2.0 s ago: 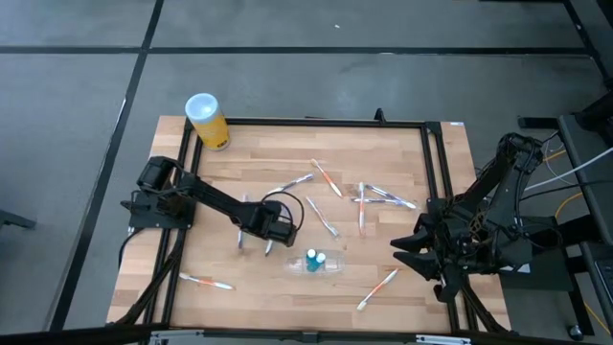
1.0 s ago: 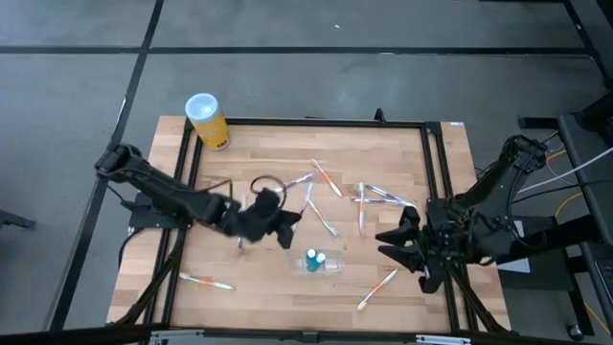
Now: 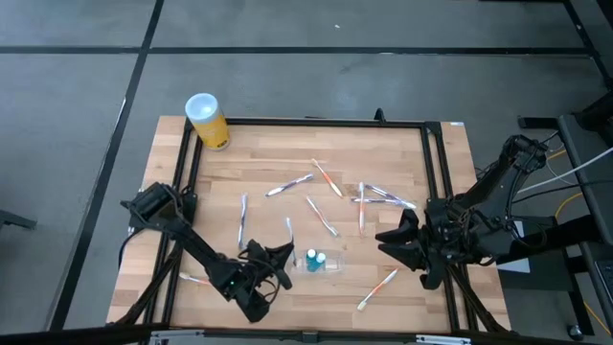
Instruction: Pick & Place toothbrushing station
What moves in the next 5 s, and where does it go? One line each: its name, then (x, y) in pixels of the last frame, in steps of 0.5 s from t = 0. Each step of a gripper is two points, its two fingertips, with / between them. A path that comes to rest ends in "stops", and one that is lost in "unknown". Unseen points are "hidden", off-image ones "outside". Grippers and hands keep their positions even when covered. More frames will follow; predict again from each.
purple and white toothbrush: (291, 241) (292, 249) (288, 262) (296, 261) (297, 258) (298, 256) (301, 251) stops
robot's left gripper: (293, 245)/(293, 245) (293, 254)/(293, 254) (289, 266)/(290, 267) (287, 270)/(289, 274) (283, 288)/(284, 291) (283, 289)/(284, 292) (284, 270)/(285, 271) (248, 258)/(250, 259) (219, 281)/(221, 282) stops
robot's right gripper: (379, 246)/(375, 237) (377, 240)/(375, 231) (376, 237)/(375, 228) (376, 236)/(375, 227) (376, 234)/(375, 226) (377, 233)/(376, 224) (377, 233)/(376, 224) (377, 235)/(376, 226) (378, 241)/(376, 231) (384, 250)/(381, 239) (389, 250)/(385, 239)

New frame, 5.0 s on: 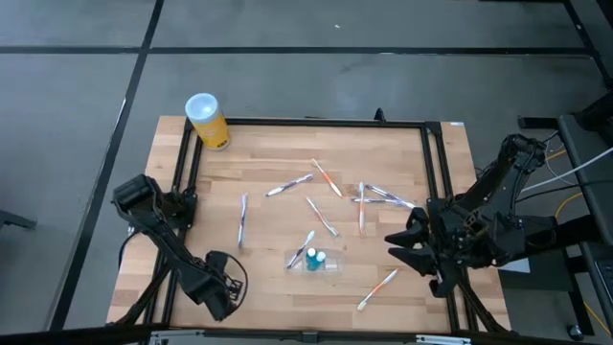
orange and white toothbrush: hidden (223, 258) (231, 251) (232, 250) (232, 250) (234, 251) (237, 252) (251, 252) (267, 253) (277, 253) (277, 252)
purple and white toothbrush: (242, 220) (242, 212) (241, 207) stops
robot's left gripper: (215, 281)/(217, 282) (244, 245)/(246, 246) (256, 195)/(258, 195) (225, 199)/(227, 200) (214, 239)/(216, 240) (224, 247)/(233, 252) (228, 255)/(233, 259) (249, 251)/(249, 251) (262, 236)/(262, 236) (257, 265)/(263, 270) (263, 271)/(270, 276)

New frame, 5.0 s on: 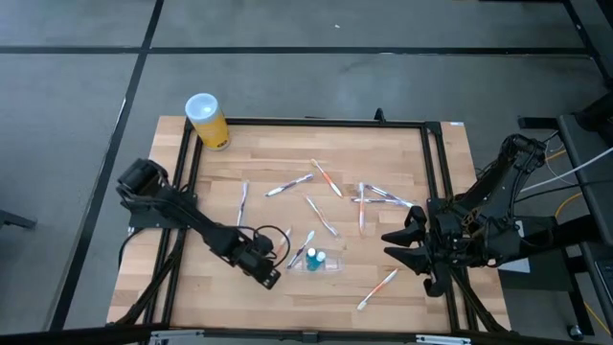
orange and white toothbrush: (277, 252) (279, 247) (284, 243) (297, 245) (311, 274) (325, 289) (325, 284) (326, 278) (327, 272) stops
robot's left gripper: (263, 271)/(270, 276) (266, 270)/(266, 270) (274, 257)/(274, 257) (283, 265)/(283, 265) (297, 293)/(297, 293) (315, 306)/(315, 306) (320, 297)/(320, 297) (321, 284)/(321, 284) (324, 275)/(328, 272) (334, 266)/(338, 259) (324, 222)/(312, 222)

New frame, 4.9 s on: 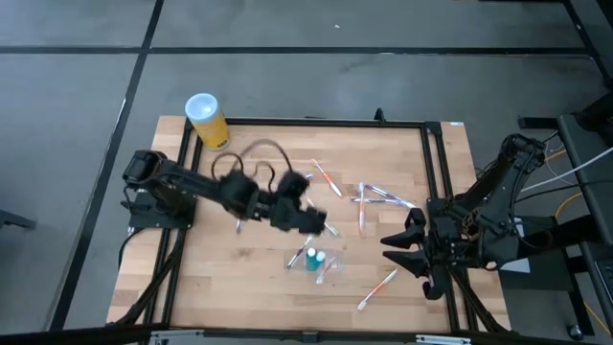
purple and white toothbrush: (289, 185) (289, 185) (289, 185) (289, 185) (289, 185) (290, 187) (299, 182) (306, 200) (303, 251) (300, 252) (301, 256)
robot's left gripper: (324, 228)/(312, 225) (337, 167)/(331, 178) (287, 143)/(292, 151) (297, 166)/(300, 171) (309, 164)/(312, 168) (308, 175)/(311, 178) (320, 169)/(320, 169) (322, 178)/(322, 179) (318, 233)/(318, 233) (301, 239)/(302, 240) (284, 206)/(293, 216)
robot's right gripper: (383, 253)/(381, 241) (381, 245)/(378, 235) (379, 237)/(377, 227) (379, 235)/(377, 226) (377, 240)/(375, 230) (377, 240)/(375, 231) (378, 241)/(375, 232) (373, 249)/(371, 239) (378, 256)/(374, 245) stops

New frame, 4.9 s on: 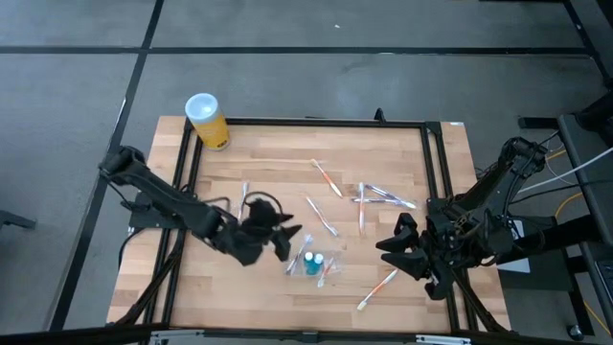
purple and white toothbrush: (241, 207) (241, 207) (241, 207) (242, 207) (265, 191) (304, 165) (305, 195) (297, 239) (297, 252) stops
robot's left gripper: (294, 215)/(302, 225) (224, 187)/(235, 188) (232, 180)/(242, 181) (241, 185)/(250, 186) (269, 173)/(270, 173) (321, 127)/(322, 128) (312, 184)/(313, 185) (300, 223)/(301, 224) (306, 236)/(307, 238) (298, 244)/(307, 256) (294, 252)/(301, 261)

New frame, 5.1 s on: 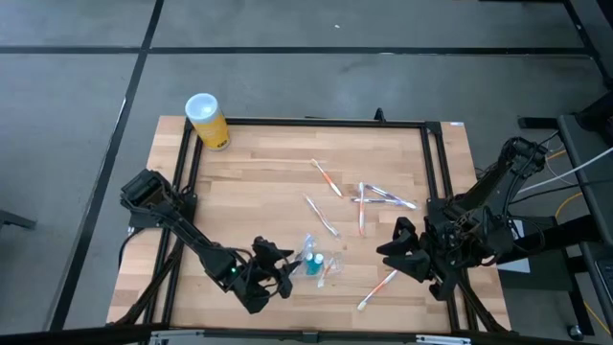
robot's left gripper: (294, 252)/(301, 261) (301, 255)/(305, 263) (304, 257)/(304, 258) (301, 260)/(301, 260) (302, 257)/(305, 262) (298, 239)/(303, 247) (304, 192)/(311, 197) (304, 158)/(310, 156) (320, 171)/(327, 169) (314, 172)/(321, 170) (312, 166)/(319, 163)

